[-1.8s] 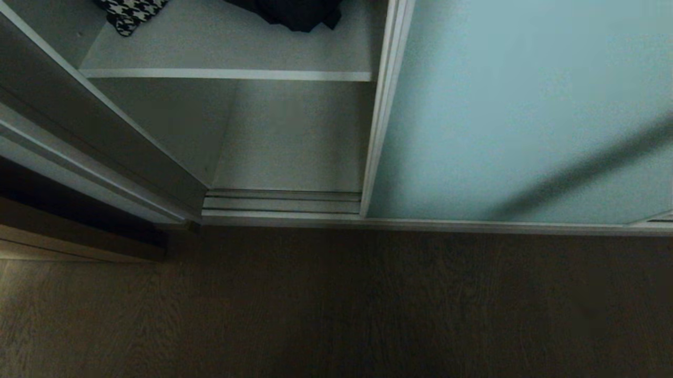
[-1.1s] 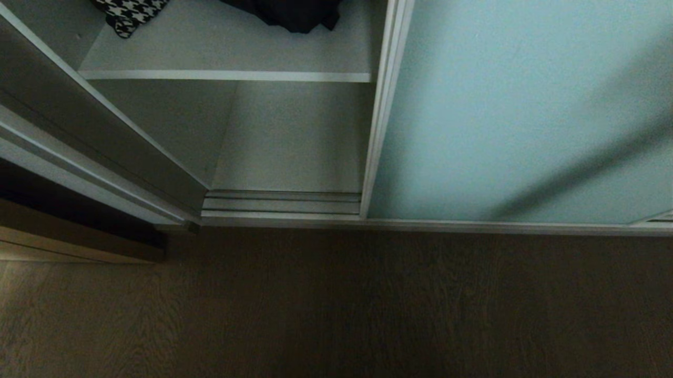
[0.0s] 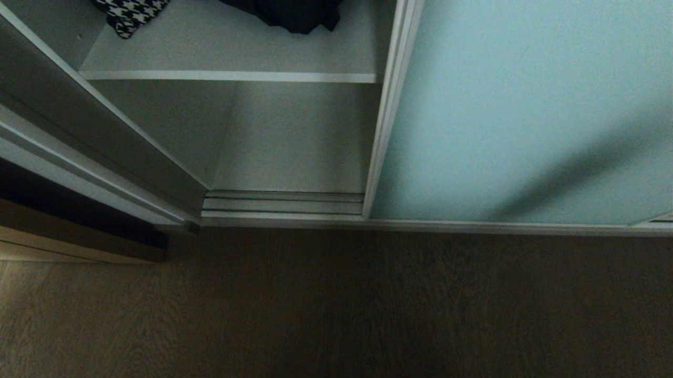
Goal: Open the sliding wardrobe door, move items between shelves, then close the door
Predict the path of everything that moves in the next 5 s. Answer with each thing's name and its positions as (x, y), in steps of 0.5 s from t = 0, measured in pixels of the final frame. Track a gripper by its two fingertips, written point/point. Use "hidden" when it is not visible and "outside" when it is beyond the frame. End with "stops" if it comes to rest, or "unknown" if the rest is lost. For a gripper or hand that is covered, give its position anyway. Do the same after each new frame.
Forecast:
robot's left gripper: outside outside outside outside outside outside outside outside outside outside (446, 14)/(448, 12)

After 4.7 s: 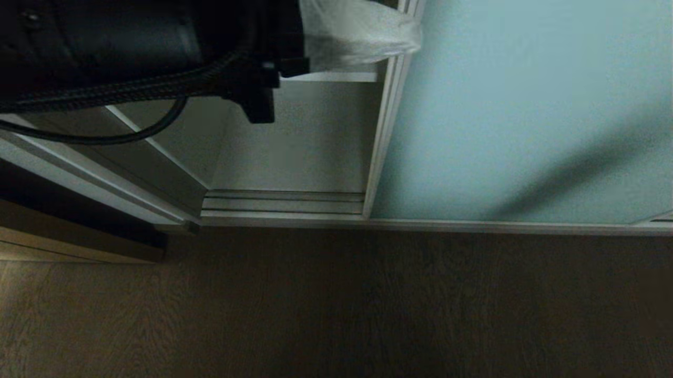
frosted glass sliding wardrobe door: (528, 112) (528, 112) (528, 112) (528, 112) (528, 112) (528, 112) (515, 112) (493, 111) (427, 107) (367, 103) (342, 103)
robot's left gripper: outside (463, 28)/(465, 27) (433, 20)/(435, 20) (438, 45)/(440, 45) (437, 61)/(439, 61) (417, 62)/(418, 62) (376, 37)/(377, 37) (313, 37)/(314, 37) outside outside outside

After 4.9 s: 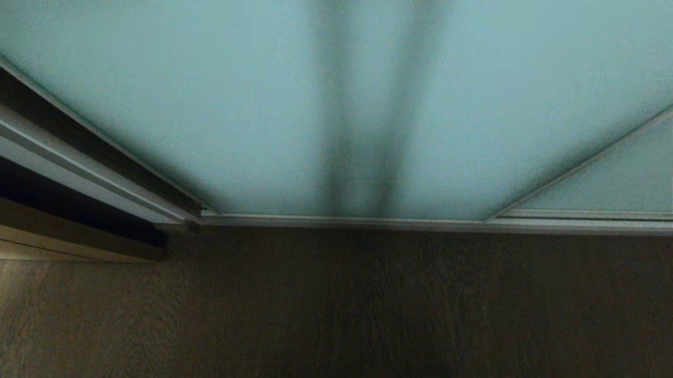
robot's left gripper: outside (40, 28)/(41, 28) (32, 125)/(34, 125) outside outside outside outside outside stops

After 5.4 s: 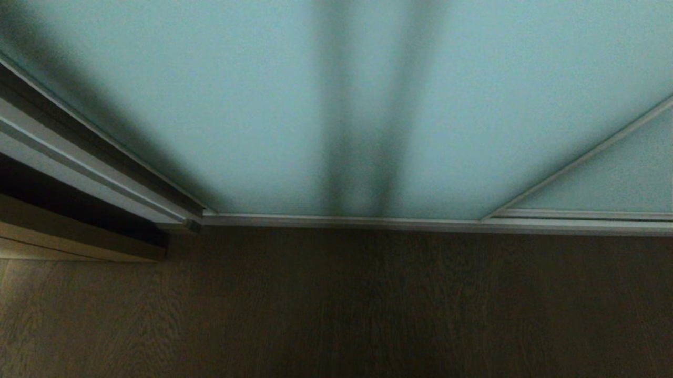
robot's left gripper: outside outside outside outside outside (19, 370)/(20, 370) outside outside stops

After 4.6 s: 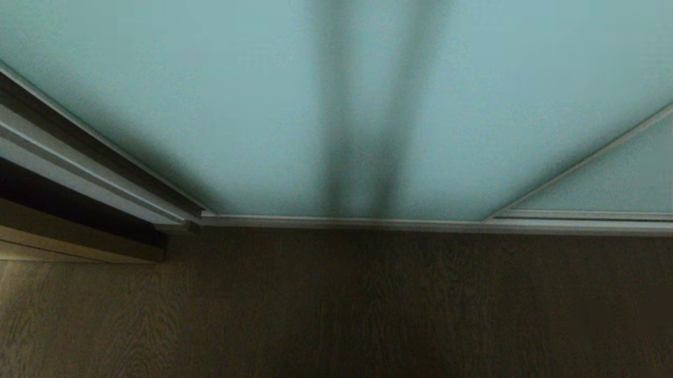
frosted glass sliding wardrobe door: (341, 103) (341, 103) (341, 103) (341, 103) (341, 103) (341, 103) (341, 104) (344, 107) (346, 111) (349, 115) (350, 117)

